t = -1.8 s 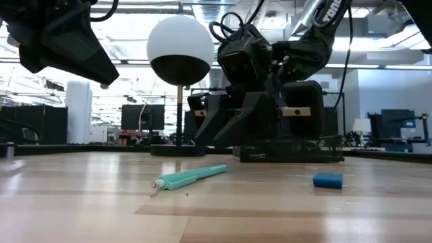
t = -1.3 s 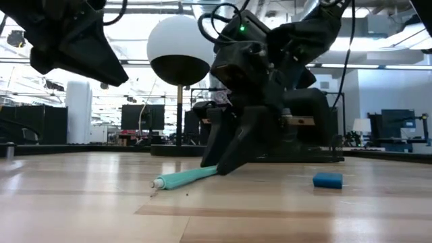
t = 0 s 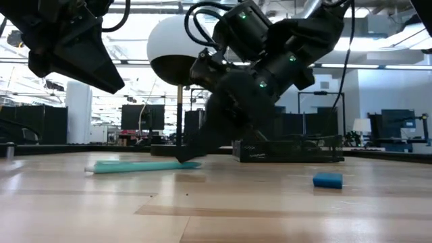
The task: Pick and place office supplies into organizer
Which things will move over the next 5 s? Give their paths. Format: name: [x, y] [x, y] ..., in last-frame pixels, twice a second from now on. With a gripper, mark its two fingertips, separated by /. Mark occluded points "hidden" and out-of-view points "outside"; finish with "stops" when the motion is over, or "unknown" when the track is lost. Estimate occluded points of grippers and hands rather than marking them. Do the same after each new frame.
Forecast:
teal pen: [144, 167] [145, 167] [146, 168] [146, 168] [146, 168] [146, 168] [146, 168] [142, 149] [151, 108] [191, 73] [230, 94]
robot's left gripper: [118, 90]/[122, 87] [117, 91]/[122, 87] [117, 133]/[121, 130] [111, 166]/[115, 166] [112, 172]/[117, 172] [130, 178]/[136, 180] [129, 182]/[134, 184] [129, 178]/[131, 178] [132, 98]/[133, 98] [182, 56]/[183, 56] [229, 78]/[229, 78]
robot's right gripper: [181, 161]/[180, 161] [174, 153]/[172, 152] [143, 74]/[143, 77] [171, 5]/[171, 10] outside outside outside outside outside [310, 6]/[301, 20] [284, 66]/[283, 72]

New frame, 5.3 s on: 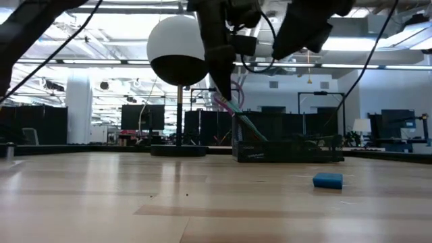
blue eraser: [328, 180] [328, 180] [328, 180] [328, 180] [328, 180] [328, 180] [328, 180] [328, 180] [326, 180] [324, 180] [317, 180]
robot's left gripper: [227, 99]/[227, 99] [241, 88]/[242, 88] [214, 47]/[216, 45] [163, 31]/[166, 30] [128, 43]/[133, 40] [115, 23]/[120, 17] [118, 20]/[124, 13] [123, 24]/[128, 18] [124, 27]/[129, 22] stops
robot's right gripper: [276, 51]/[275, 57] [268, 50]/[268, 55] [276, 76]/[276, 77] [289, 29]/[284, 34] [371, 60]/[352, 67] [299, 104]/[285, 110] [327, 148]/[312, 152] [359, 159]/[319, 159] [361, 201]/[311, 191] [334, 191]/[305, 186] [323, 193]/[307, 190]

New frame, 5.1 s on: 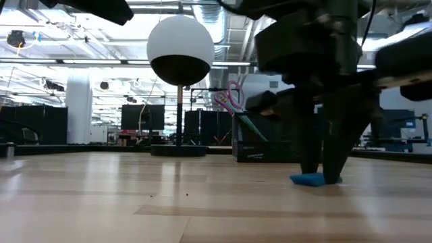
teal pen: [246, 122] [246, 122] [246, 121] [245, 121] [242, 119] [229, 117] stops
blue eraser: [316, 180] [271, 126] [264, 136] [257, 147] [252, 149] [242, 155] stops
black mesh desk organizer: [286, 140] [286, 140] [285, 140] [284, 140] [281, 139] [271, 140] stops
robot's left gripper: [126, 24]/[131, 20] [127, 22]/[133, 18] [126, 23]/[132, 19] [125, 23]/[131, 19] [126, 23]/[132, 19] [125, 24]/[131, 21] [120, 30]/[126, 26] [72, 50]/[74, 46] outside outside outside
robot's right gripper: [317, 191]/[304, 189] [272, 126]/[268, 127] [255, 125]/[255, 124] [258, 148]/[257, 146] [257, 145]/[255, 140] [238, 140]/[236, 138] [194, 99]/[193, 102] [126, 20]/[120, 35] [118, 18]/[116, 35] [134, 48]/[130, 62] [135, 50]/[131, 63]

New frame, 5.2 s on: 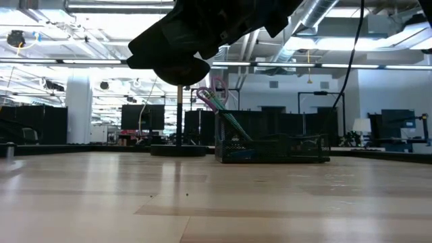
robot's left gripper: outside [90, 159]/[90, 159] [172, 144]/[172, 144] [93, 54]/[93, 54] [83, 28]/[83, 28] [76, 27]/[76, 27] stops
robot's right gripper: [135, 50]/[131, 63] [208, 86]/[197, 96] [265, 124]/[250, 132] [191, 63]/[184, 72] [164, 59]/[155, 67] [146, 109]/[140, 109] [150, 138]/[143, 132] [154, 155]/[147, 147] [161, 161]/[154, 154] [154, 174]/[149, 167] [152, 179]/[149, 173]

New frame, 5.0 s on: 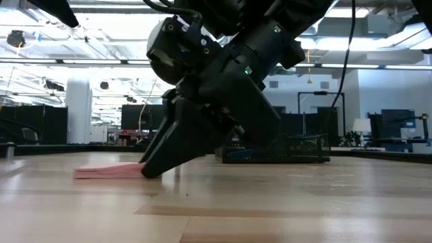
pink sticky note pad: [119, 171] [182, 140] [246, 109] [290, 117] [292, 130] [296, 149] [297, 153] stops
robot's left gripper: [76, 27]/[76, 27] [76, 27]/[76, 27] [76, 27]/[76, 27] [77, 26]/[77, 26] [77, 26]/[77, 26] [77, 26]/[77, 26] [76, 25]/[76, 25] [88, 5]/[88, 5] [89, 17]/[89, 17] [82, 14]/[82, 14] [92, 16]/[92, 16]
robot's right gripper: [152, 179]/[149, 173] [174, 154]/[174, 154] [253, 88]/[253, 88] [293, 100]/[293, 100] [291, 115]/[291, 115] [285, 117]/[284, 114] [302, 80]/[300, 78] [315, 9]/[315, 11] [314, 8]/[310, 16] [333, 37]/[329, 44] [340, 41]/[336, 48]

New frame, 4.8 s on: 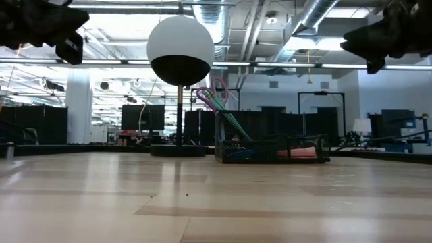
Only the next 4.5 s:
robot's left gripper: [88, 16]/[88, 16] [91, 14]/[91, 14] [88, 45]/[88, 45] [86, 51]/[86, 51] stops
robot's right gripper: [344, 38]/[340, 45] [338, 46]/[334, 52] [337, 56]/[334, 61] stops

